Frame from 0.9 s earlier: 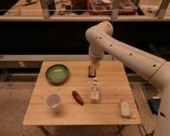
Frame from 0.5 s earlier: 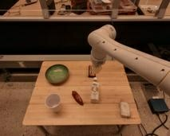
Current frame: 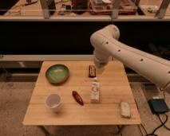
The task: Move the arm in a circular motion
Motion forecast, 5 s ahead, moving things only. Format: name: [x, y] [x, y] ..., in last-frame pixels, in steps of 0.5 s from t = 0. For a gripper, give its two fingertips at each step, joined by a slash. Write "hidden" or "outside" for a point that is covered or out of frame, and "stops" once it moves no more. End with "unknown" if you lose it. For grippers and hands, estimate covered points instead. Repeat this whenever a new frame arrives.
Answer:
robot's right gripper: [98, 75]/[96, 65] [102, 79]/[100, 69] [105, 81]/[103, 71] [105, 87]/[101, 77] [95, 89]/[91, 79] [88, 92]/[84, 82] [81, 87]/[76, 78] [81, 82]/[76, 73] [83, 78]/[79, 69] [86, 74]/[82, 66] [89, 75]/[85, 66]

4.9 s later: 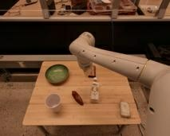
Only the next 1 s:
robot's right gripper: [88, 75]/[84, 67] [91, 76]/[88, 67] [100, 76]/[97, 67]

